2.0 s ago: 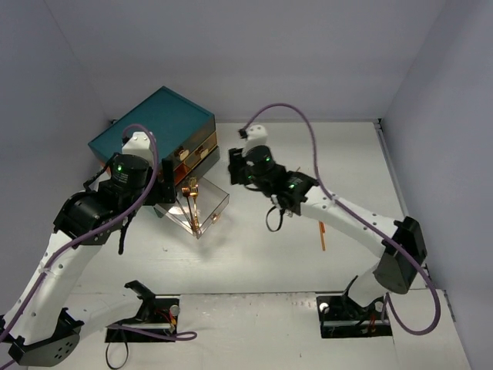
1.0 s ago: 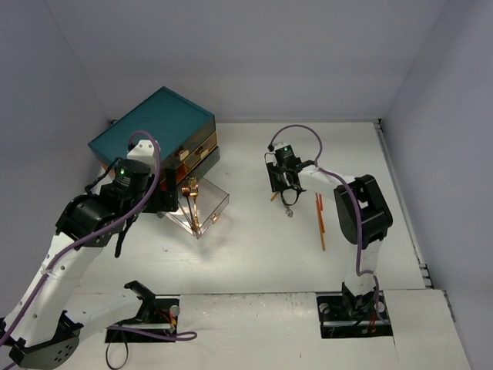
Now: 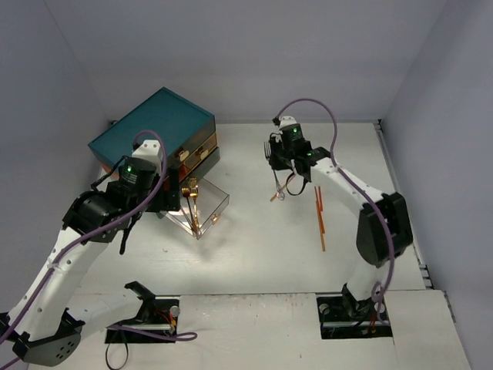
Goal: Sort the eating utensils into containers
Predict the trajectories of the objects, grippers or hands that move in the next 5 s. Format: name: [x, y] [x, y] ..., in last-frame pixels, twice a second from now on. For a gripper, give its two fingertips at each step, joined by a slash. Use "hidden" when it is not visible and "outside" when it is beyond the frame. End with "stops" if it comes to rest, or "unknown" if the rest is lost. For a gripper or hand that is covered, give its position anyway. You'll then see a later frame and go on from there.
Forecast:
silver fork: [274, 170] [206, 167] [191, 208] [189, 210] [189, 210] [189, 210] hidden hidden hidden hidden hidden
clear drawer with gold handle: [193, 207] [193, 207] [193, 207] [193, 207] [193, 207] [189, 203] [175, 194] hidden hidden hidden hidden
robot's left gripper: [147, 194]/[178, 195] [148, 191]/[179, 192] [147, 190]/[177, 192] [173, 192]/[200, 195] [222, 208]/[245, 215] [217, 207]/[239, 216] [183, 195]/[206, 202] [159, 188]/[182, 194] [176, 171]/[202, 178] [192, 192]/[214, 201] [172, 188]/[195, 195]
robot's right gripper: [269, 162]/[272, 162] [192, 156]/[195, 156] [183, 187]/[194, 184] [240, 153]/[258, 151] [319, 181]/[342, 186] [317, 186]/[340, 192] [314, 188]/[337, 193] [312, 191]/[335, 197] stops

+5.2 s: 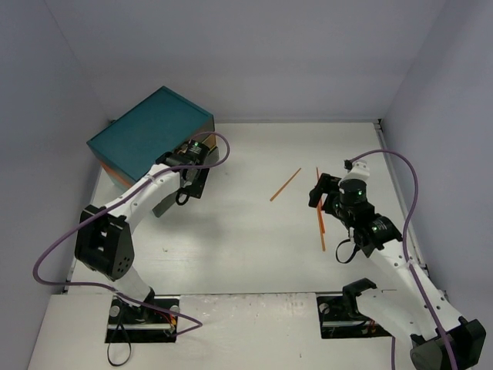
robot's left gripper: [166, 186]/[189, 193] [164, 174]/[188, 181] [207, 155]/[229, 168] [206, 150]/[224, 162] [204, 151]/[222, 163] [212, 161]/[231, 172] [215, 155]/[233, 167] [201, 149]/[219, 161] [203, 154]/[222, 165] [229, 161]/[250, 172] [216, 148]/[238, 159]
robot's right gripper: [311, 193]/[334, 198] [312, 194]/[335, 199] [312, 196]/[335, 201] [309, 198]/[334, 203] [309, 199]/[334, 204] [311, 200]/[337, 206] [313, 201]/[339, 206] [311, 203]/[337, 208] stops

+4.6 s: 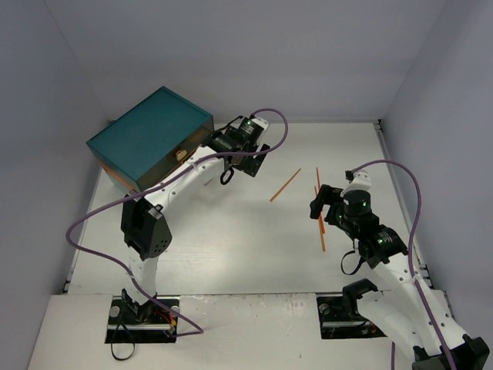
clear drawer with gold handle: [203, 156] [203, 156] [211, 160] [223, 168] stops
yellow-orange chopstick: [320, 225] [320, 225] [320, 225] [320, 225] [320, 225] [318, 223] [309, 222] [277, 209] [246, 191] [217, 173] [218, 175]
robot's left gripper: [228, 157]/[250, 169] [213, 149]/[236, 160] [232, 171]/[254, 180] [238, 171]/[261, 181] [203, 141]/[231, 151] [166, 161]/[196, 170] [158, 174]/[189, 183] [142, 182]/[173, 191] [139, 190]/[170, 198] [143, 185]/[175, 192] [146, 185]/[178, 191]
robot's right gripper: [311, 203]/[338, 207] [310, 204]/[336, 208] [309, 204]/[335, 208] [307, 207]/[333, 211] [307, 218]/[323, 223] [313, 237]/[326, 244] [309, 233]/[313, 234] [286, 208]/[289, 209] [234, 145]/[236, 145] [230, 161]/[245, 161] [281, 165]/[298, 172]

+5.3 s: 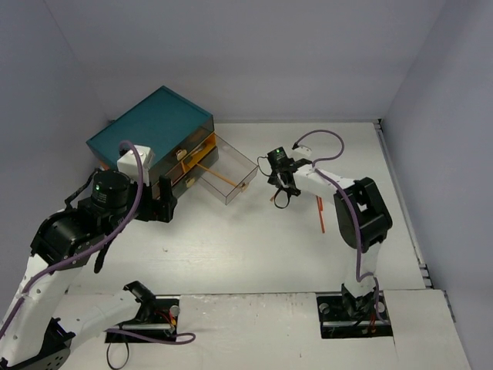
yellow-orange chopstick: [286, 184] [286, 184] [251, 159] [224, 152] [223, 170] stops
red-orange chopstick: [320, 210] [320, 210] [320, 210] [320, 210] [320, 210] [320, 210] [320, 210] [309, 196] [280, 169] [230, 143] [216, 173]
robot's left gripper: [145, 194]/[176, 200] [144, 207]/[174, 215] [144, 208]/[174, 217] [147, 197]/[179, 202] [144, 191]/[177, 193] [163, 180]/[195, 183] [163, 181]/[195, 184] [160, 186]/[192, 188] stops
robot's right gripper: [278, 183]/[293, 190] [283, 190]/[285, 191] [259, 161]/[261, 161] [222, 160]/[225, 158] [265, 160]/[279, 154] [310, 211]/[326, 213] [311, 223]/[326, 226] [308, 216]/[310, 216] [283, 166]/[285, 166] [232, 162]/[234, 161] [256, 166]/[269, 163]

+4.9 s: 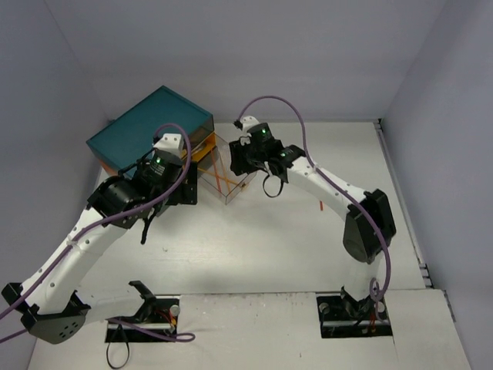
clear drawer with gold handle: [223, 169] [223, 169] [223, 169] [223, 169] [223, 169] [223, 169] [223, 169] [222, 168] [214, 162] [203, 154] hidden
red-orange chopstick: [320, 189] [320, 189] [320, 189] [310, 183] [240, 125] [234, 149] [230, 166] [228, 165] [226, 163] hidden hidden
robot's left gripper: [161, 189]/[192, 191] [161, 189]/[192, 191] [159, 190]/[190, 193] [159, 191]/[190, 195] [158, 191]/[189, 194] [169, 182]/[200, 186] [231, 172]/[257, 181] [255, 190]/[278, 203] [239, 178]/[262, 191] [203, 160]/[226, 172] [188, 155]/[212, 166]
robot's right gripper: [232, 168]/[243, 164] [312, 184]/[326, 186] [316, 198]/[327, 200] [311, 194]/[313, 194] [243, 138]/[245, 138] [227, 167]/[236, 163] [309, 153]/[339, 156] [331, 185]/[361, 194] [330, 192]/[360, 201] [326, 193]/[355, 201] [323, 193]/[352, 201]

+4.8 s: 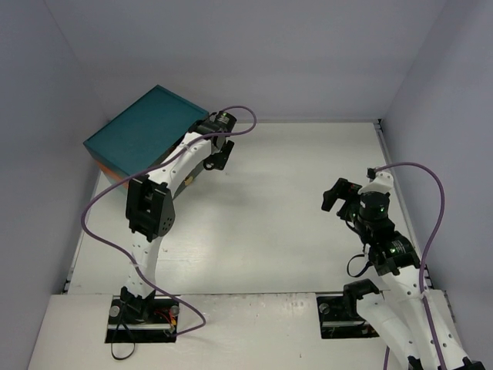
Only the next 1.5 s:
robot's left gripper: [188, 155]/[212, 167] [206, 149]/[231, 163] [121, 127]/[163, 130] [45, 203]/[90, 190]
robot's right gripper: [324, 193]/[353, 201] [323, 191]/[353, 197] [341, 172]/[376, 176] [346, 173]/[384, 175]

